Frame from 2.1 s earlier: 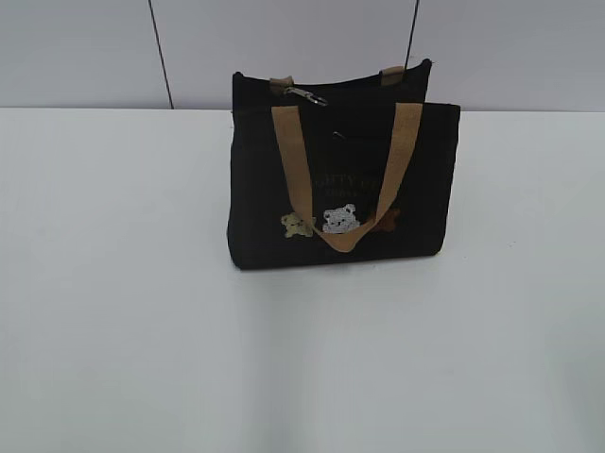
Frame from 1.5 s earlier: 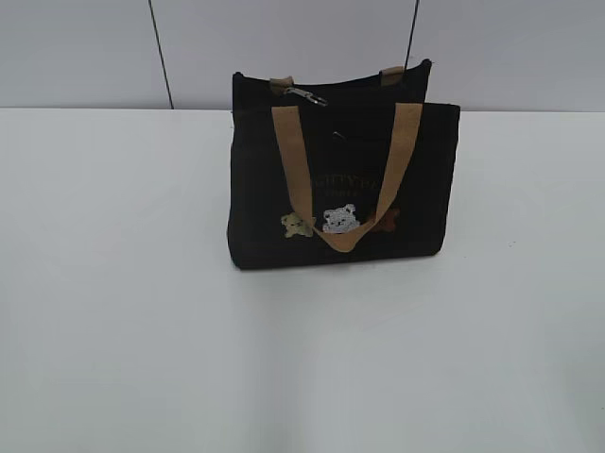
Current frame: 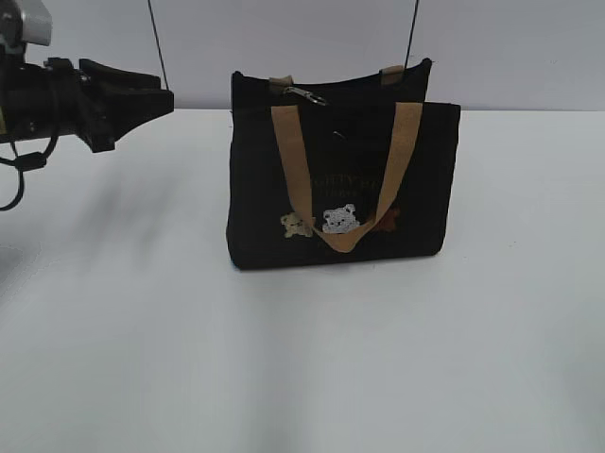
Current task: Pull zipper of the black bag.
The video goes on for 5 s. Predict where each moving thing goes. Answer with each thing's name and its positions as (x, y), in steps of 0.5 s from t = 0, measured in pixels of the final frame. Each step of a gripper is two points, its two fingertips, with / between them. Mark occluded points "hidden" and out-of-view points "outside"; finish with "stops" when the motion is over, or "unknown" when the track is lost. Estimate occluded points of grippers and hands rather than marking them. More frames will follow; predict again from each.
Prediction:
robot's left gripper: (160, 85)/(172, 98) (225, 91)/(241, 119) (250, 99)/(258, 113) (254, 108)/(255, 110) stops
robot's right gripper: outside outside outside outside outside outside (568, 111)/(603, 72) (362, 85)/(388, 47) (309, 115)/(330, 79) (309, 123)/(327, 92) (317, 109)/(319, 105)

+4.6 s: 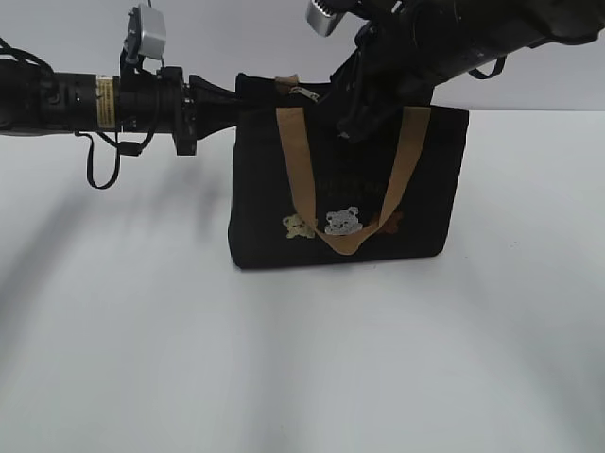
black tote bag with tan handles: (346, 171) (347, 166) (347, 165) (345, 173) (345, 178) (347, 181) stops
silver zipper pull: (312, 95) (312, 85) (311, 77) (308, 80) (309, 91) (333, 96) (383, 94) (433, 92) (460, 94) (447, 102) (429, 111)
robot's left gripper: (258, 106)/(258, 108) (258, 106)/(258, 108) (258, 104)/(259, 106) (259, 109)/(259, 110) (259, 109)/(260, 111) (260, 110)/(261, 112) (261, 110)/(262, 111) (261, 110)/(262, 111) (260, 110)/(261, 111) (258, 108)/(263, 123) (216, 44)/(229, 54)
robot's right gripper: (311, 119)/(325, 94) (318, 106)/(318, 105) (316, 80)/(316, 80) (312, 100)/(312, 100) (311, 101)/(313, 99) (311, 104)/(311, 104) (335, 93)/(335, 93) (402, 83)/(402, 83) (470, 87)/(470, 87) (431, 86)/(466, 76) (465, 61)/(509, 48)

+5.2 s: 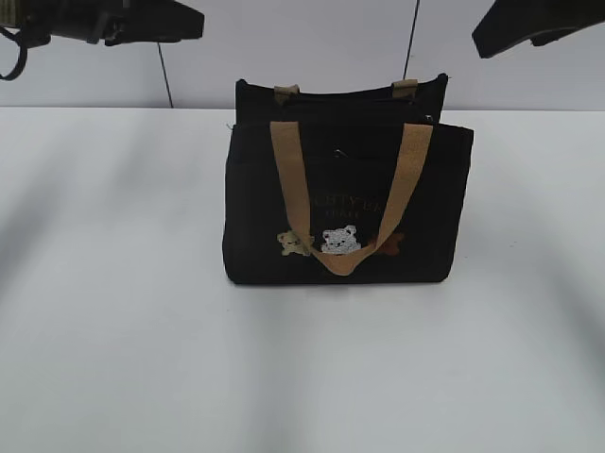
robot's left gripper: (185, 23)/(206, 18) outside outside outside outside outside/(4, 65) outside/(18, 131) outside outside stops
robot's right gripper: (478, 48)/(524, 37) (493, 35)/(541, 25) (494, 38)/(542, 28) (497, 39)/(545, 29) (504, 44)/(552, 31) (506, 45)/(554, 32) (584, 84)/outside outside outside stops

